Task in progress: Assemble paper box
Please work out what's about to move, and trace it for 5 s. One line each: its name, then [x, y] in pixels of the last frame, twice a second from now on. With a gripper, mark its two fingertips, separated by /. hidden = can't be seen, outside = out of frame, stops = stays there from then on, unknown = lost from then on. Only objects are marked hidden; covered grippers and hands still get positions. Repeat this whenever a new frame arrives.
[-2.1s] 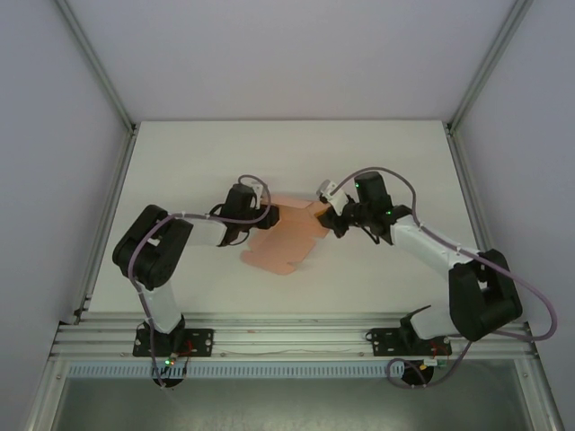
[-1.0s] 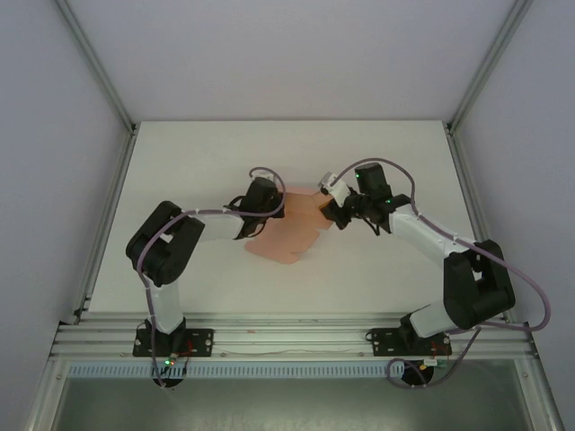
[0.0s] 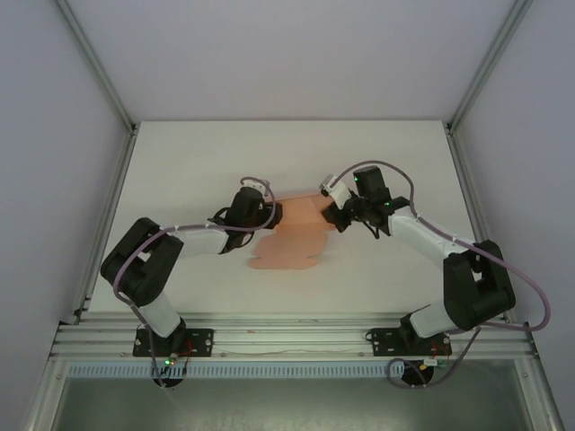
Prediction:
orange paper box: [291, 232] [291, 230] [289, 229] [288, 229] [285, 228] [278, 229] [284, 231] stops
robot's left gripper: [268, 205]/[281, 207] [273, 207]/[275, 207] [268, 201]/[270, 201] [267, 201]/[268, 201] [262, 201]/[264, 201] [255, 198]/[256, 198] [265, 201]/[267, 201] [264, 204]/[266, 204] [270, 204]/[271, 204] [276, 204]/[278, 204] [278, 198]/[279, 199]
robot's right gripper: [318, 211]/[319, 211] [319, 211]/[319, 211] [322, 217]/[344, 195] [333, 178]/[363, 164] [318, 197]/[344, 181] [309, 202]/[334, 186] [323, 201]/[349, 190] [326, 197]/[353, 189] [327, 214]/[346, 201] [321, 211]/[322, 210] [321, 214]/[323, 206]

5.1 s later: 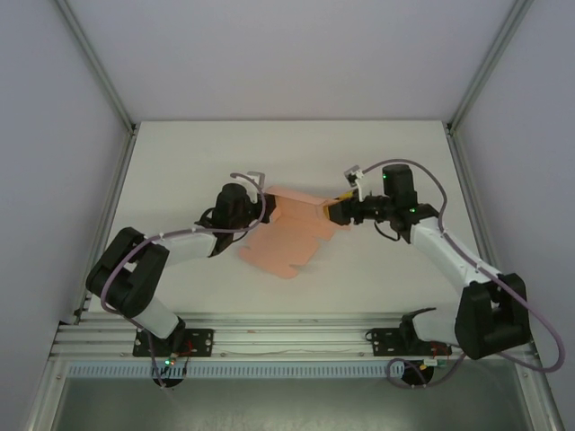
orange paper box: [286, 232] [284, 227] [282, 224] [287, 221] [291, 217] [294, 213] [295, 210] stops
robot's left gripper: [276, 196]/[277, 196] [269, 195]/[271, 196] [267, 192]/[268, 193] [269, 190]/[271, 190] [272, 187]/[273, 187] [267, 186]/[269, 186] [268, 187]/[270, 187] stops
robot's right gripper: [323, 211]/[331, 200] [327, 196]/[347, 176] [311, 208]/[330, 188] [299, 185]/[328, 172] [309, 184]/[341, 175] [346, 207]/[378, 201] [335, 219]/[363, 211] [331, 211]/[359, 201] [338, 208]/[367, 200] [333, 205]/[361, 195] [331, 208]/[357, 193]

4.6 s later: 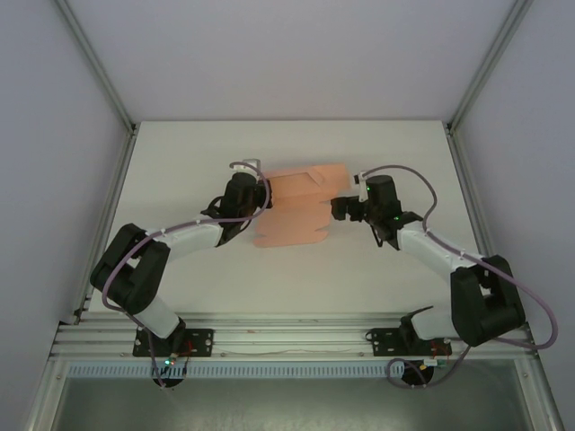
orange paper box: [296, 203] [295, 207] [295, 216] [296, 218] [301, 212] [298, 215] [296, 219] [296, 219] [297, 218] [299, 217] [303, 215]
robot's right gripper: [332, 205]/[360, 194] [331, 209]/[356, 193] [320, 206]/[343, 186] [316, 203]/[340, 182] [321, 195]/[349, 176] [344, 192]/[368, 180] [334, 196]/[343, 190] [332, 200]/[339, 195] [338, 200]/[346, 194] [339, 200]/[340, 199] [335, 187]/[335, 187]

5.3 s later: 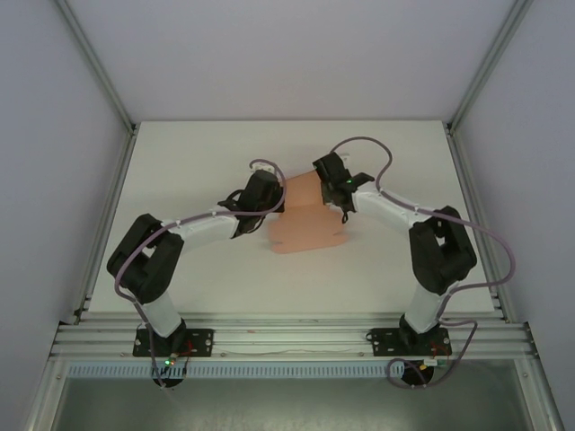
orange paper box: [305, 214] [303, 218] [302, 224] [304, 227] [301, 227] [301, 226] [299, 225] [300, 224] [299, 225] stops
robot's right gripper: [336, 188]/[336, 188] [345, 201]/[373, 193] [334, 186]/[364, 173] [318, 195]/[343, 178] [313, 198]/[339, 183] [340, 192]/[372, 183] [321, 208]/[349, 199] [344, 203]/[375, 196] [358, 196]/[380, 200] [330, 214]/[345, 214] [325, 218]/[341, 215]

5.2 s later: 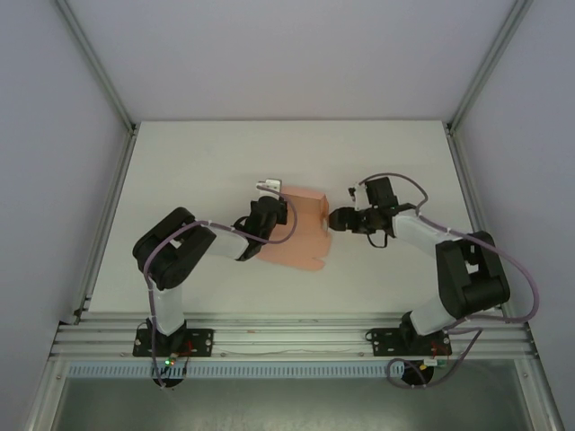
orange paper box: [295, 227] [297, 225] [304, 222] [310, 222] [317, 222] [323, 223] [319, 221] [315, 220] [305, 224] [277, 219] [279, 233]
robot's left gripper: [280, 195]/[282, 195] [281, 195]/[283, 195] [283, 195]/[285, 195] [286, 192]/[287, 193] [292, 195]/[293, 195] [298, 196]/[300, 196] [294, 195]/[296, 195] [292, 194]/[293, 194] [292, 192]/[294, 193] [294, 183]/[294, 185] [293, 219]/[293, 220]
robot's right gripper: [327, 224]/[341, 221] [317, 222]/[329, 217] [313, 210]/[322, 205] [322, 199]/[323, 199] [333, 199]/[334, 199] [340, 200]/[341, 200] [334, 201]/[347, 201] [324, 199]/[349, 193] [361, 178]/[393, 182] [370, 191]/[402, 196] [368, 198]/[401, 202]

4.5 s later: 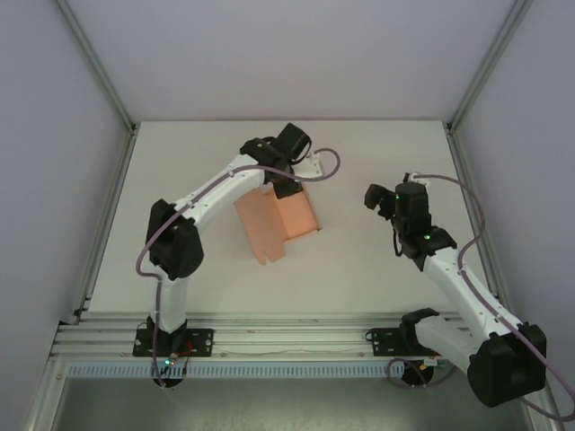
orange paper box: [277, 219] [279, 233] [279, 229] [279, 225] [279, 225] [279, 224] [279, 218] [281, 215] stops
robot's left gripper: [294, 184]/[294, 186] [293, 219]/[293, 220] [291, 214]/[291, 215] [294, 202]/[293, 216] [289, 195]/[288, 215] [288, 203]/[287, 220] [287, 207]/[287, 208] [292, 199]/[292, 201] [300, 184]/[298, 205] [280, 136]/[297, 167] [200, 169]/[234, 170]
robot's right gripper: [370, 191]/[402, 197] [368, 198]/[401, 202] [368, 199]/[400, 203] [366, 202]/[399, 205] [366, 201]/[398, 204] [363, 202]/[394, 204] [362, 202]/[394, 204] [363, 201]/[395, 203] [363, 200]/[394, 202] [344, 201]/[371, 193] [292, 200]/[302, 183]

